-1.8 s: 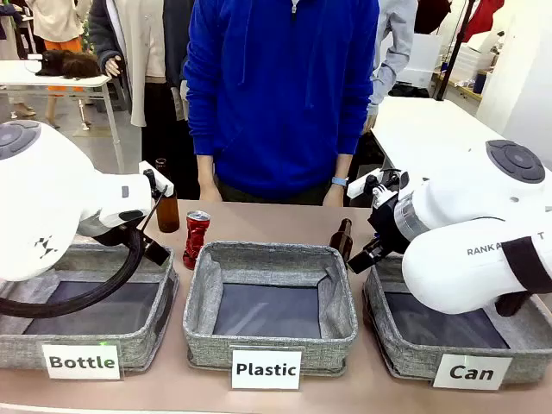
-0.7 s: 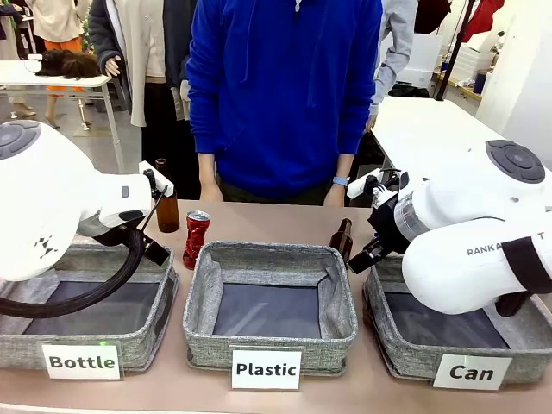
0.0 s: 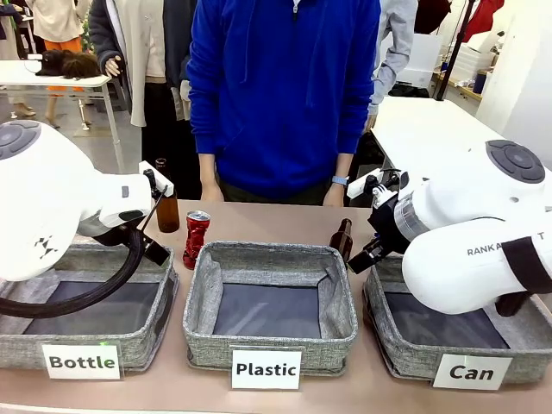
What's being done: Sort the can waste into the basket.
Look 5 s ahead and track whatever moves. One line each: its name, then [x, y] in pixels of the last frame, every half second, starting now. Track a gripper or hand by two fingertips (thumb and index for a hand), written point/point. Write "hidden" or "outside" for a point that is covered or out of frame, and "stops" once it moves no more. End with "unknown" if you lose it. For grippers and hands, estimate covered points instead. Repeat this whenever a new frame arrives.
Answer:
large clear plastic bottle: hidden hidden [453, 229] [453, 229] [453, 229] [453, 229] [452, 217] [450, 197] [360, 158] [303, 197] [285, 254]
hand on the right: [324, 208]/[330, 219] [324, 208]/[330, 219] [325, 208]/[331, 219] [326, 208]/[332, 219] [324, 206]/[331, 217] [358, 187]/[363, 200] [403, 177]/[420, 189] [438, 181]/[478, 188] [359, 140]/[351, 171] [310, 182]/[292, 209] [308, 186]/[289, 204]
robot's left gripper: [162, 262]/[132, 241] [166, 250]/[134, 231] [102, 220]/[75, 208] outside outside outside outside outside [115, 212]/[108, 198] [136, 218]/[123, 203] [159, 214]/[149, 196]
robot's right gripper: [377, 246]/[348, 266] [378, 239]/[349, 259] [446, 234]/[435, 250] outside outside outside outside stops

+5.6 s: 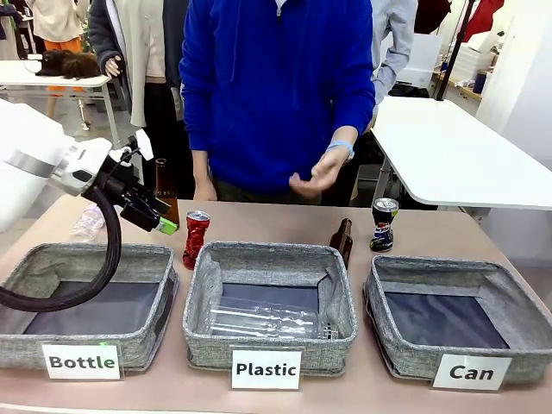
small plastic bottle with blue cap: [91, 220] [91, 220] [91, 220] [91, 220] [91, 220] [91, 220] [99, 207] [140, 149] [210, 143] [231, 205] [252, 263]
hand on the left: [215, 203]/[207, 213] [207, 204]/[199, 214] [198, 205]/[191, 215] [200, 204]/[193, 214] [191, 197]/[181, 207] [125, 189]/[100, 193] [110, 212]/[76, 215] [136, 141]/[115, 160] [192, 139]/[197, 160] [218, 199]/[206, 212] [240, 226]/[212, 242]
hand on the right: [315, 173]/[292, 179] [311, 188]/[300, 196] [308, 202]/[308, 212] [305, 207]/[311, 218] [306, 206]/[312, 218] [314, 208]/[319, 218] [316, 207]/[322, 218] [315, 208]/[321, 218] [316, 209]/[322, 219] [323, 208]/[329, 219] [329, 207]/[335, 218]
robot's left gripper: [173, 230]/[169, 210] [112, 218]/[115, 199] [150, 235]/[149, 214] [181, 249]/[178, 227] [184, 243]/[180, 221] [184, 248]/[180, 227] [53, 213]/[61, 191] outside outside [54, 202]/[64, 192] [22, 189]/[33, 181]

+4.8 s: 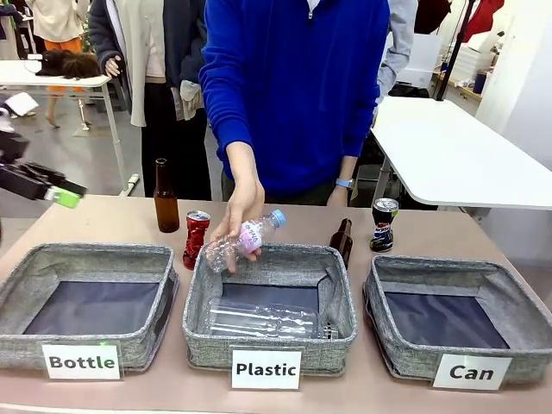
small plastic bottle with blue cap: [243, 241] [266, 296] stops
hand on the left: [234, 235]/[211, 243] [250, 213]/[214, 239] [268, 176]/[270, 183] [244, 187]/[242, 195] [220, 197]/[215, 207] [202, 205]/[194, 215] [205, 204]/[199, 214] [215, 204]/[208, 215] [223, 205]/[216, 216] stops
hand on the right: [328, 207]/[334, 218] [331, 207]/[336, 218] [336, 207]/[342, 218] [325, 207]/[331, 218] [314, 207]/[320, 218] [309, 208]/[314, 219] [312, 207]/[318, 218] [308, 196]/[310, 207] [306, 195]/[309, 206] [321, 242]/[350, 253] [324, 241]/[349, 254]
robot's left gripper: [73, 203]/[82, 192] outside [17, 200]/[20, 186] [135, 222]/[128, 202] [136, 221]/[128, 202] [163, 225]/[158, 203] [178, 245]/[174, 223] [190, 240]/[185, 218] [196, 245]/[191, 224] [203, 250]/[199, 230] [208, 251]/[207, 236]

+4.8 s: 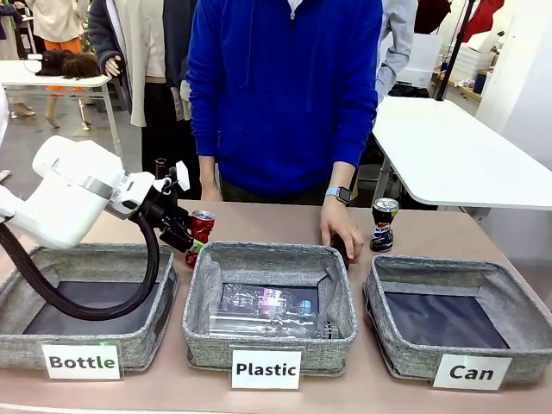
brown glass bottle: [338, 248] [334, 238] [317, 192] [296, 152] [283, 142] [265, 150] [182, 222] [105, 301] [105, 305] stops
crushed red can: [199, 239] [200, 239] [199, 239] [198, 236] [163, 197] [48, 214] [42, 214] hidden hidden hidden hidden
hand on the left: [221, 205]/[214, 216] [218, 205]/[211, 216] [218, 205]/[211, 216] [238, 202]/[229, 209] [292, 126]/[291, 167] [269, 132]/[252, 163] [194, 212]/[163, 221] [136, 288]/[93, 298] [148, 276]/[105, 287] [238, 199]/[198, 210] [240, 185]/[235, 191]
hand on the right: [326, 244]/[351, 256] [320, 237]/[347, 252] [313, 179]/[326, 203] [308, 144]/[285, 164] [298, 136]/[286, 165] [300, 171]/[288, 168] [319, 200]/[327, 202] [335, 203]/[342, 205] [335, 204]/[342, 208] [328, 206]/[335, 214] [318, 206]/[325, 214]
robot's left gripper: [205, 251]/[203, 231] [211, 245]/[210, 241] [212, 246]/[211, 239] [212, 243]/[211, 237] [176, 204]/[177, 197] [62, 229]/[71, 219] [52, 226]/[61, 216] outside outside outside [39, 197]/[49, 186]

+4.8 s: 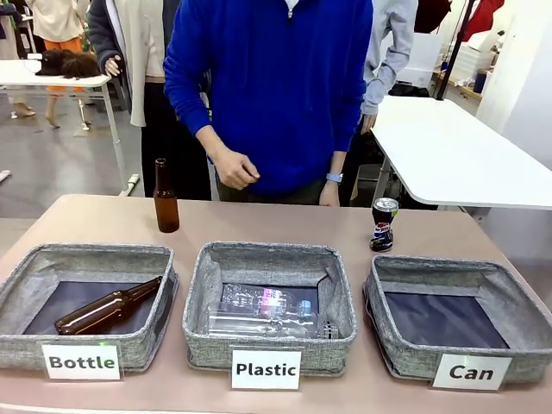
brown glass bottle: [166, 199] hidden [166, 199] [166, 199] [166, 199] [166, 199] [166, 199] [166, 199] [210, 173] [222, 155] [223, 147]
crushed red can: hidden [179, 204] [314, 205] [429, 227] [446, 257] [443, 276] [442, 282] [448, 304] [488, 317] stops
hand on the left: [258, 176]/[254, 181] [213, 198]/[206, 207] [204, 203]/[197, 214] outside outside outside outside [185, 214]/[155, 222] [220, 197]/[203, 175] [218, 166]/[230, 165] [209, 143]/[240, 163]
robot's left gripper: outside [164, 222]/[173, 210] [342, 227]/[347, 215] [462, 248]/[462, 235] [470, 284]/[470, 271] [455, 297]/[455, 285] [455, 296]/[455, 273] [451, 295]/[449, 257] [414, 261]/[409, 230] [255, 168]/[263, 154] [89, 180]/[99, 175]

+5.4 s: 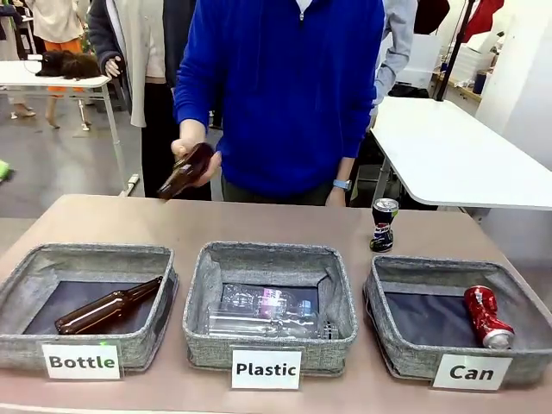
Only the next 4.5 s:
brown glass bottle: [187, 171] [88, 264] [76, 292] [82, 297] stops
hand on the left: [181, 153]/[198, 183] [122, 230]/[95, 248] [120, 253]/[98, 267] [171, 216]/[150, 225] [226, 189]/[219, 195] [206, 202]/[199, 212] [203, 203]/[195, 213] [203, 203]/[195, 214] [208, 204]/[200, 214] [219, 204]/[211, 214]
hand on the right: [326, 209]/[332, 219] [327, 208]/[333, 218] [326, 207]/[332, 217] [320, 207]/[326, 217] [312, 206]/[318, 217] [309, 205]/[315, 216] [311, 206]/[317, 216] [313, 207]/[319, 217] [315, 205]/[321, 216] [322, 206]/[328, 217]
robot's left gripper: outside/[4, 176] outside outside outside outside outside outside stops
robot's right gripper: outside outside outside outside outside outside outside outside [508, 219]/[512, 238] [430, 208]/[430, 228]

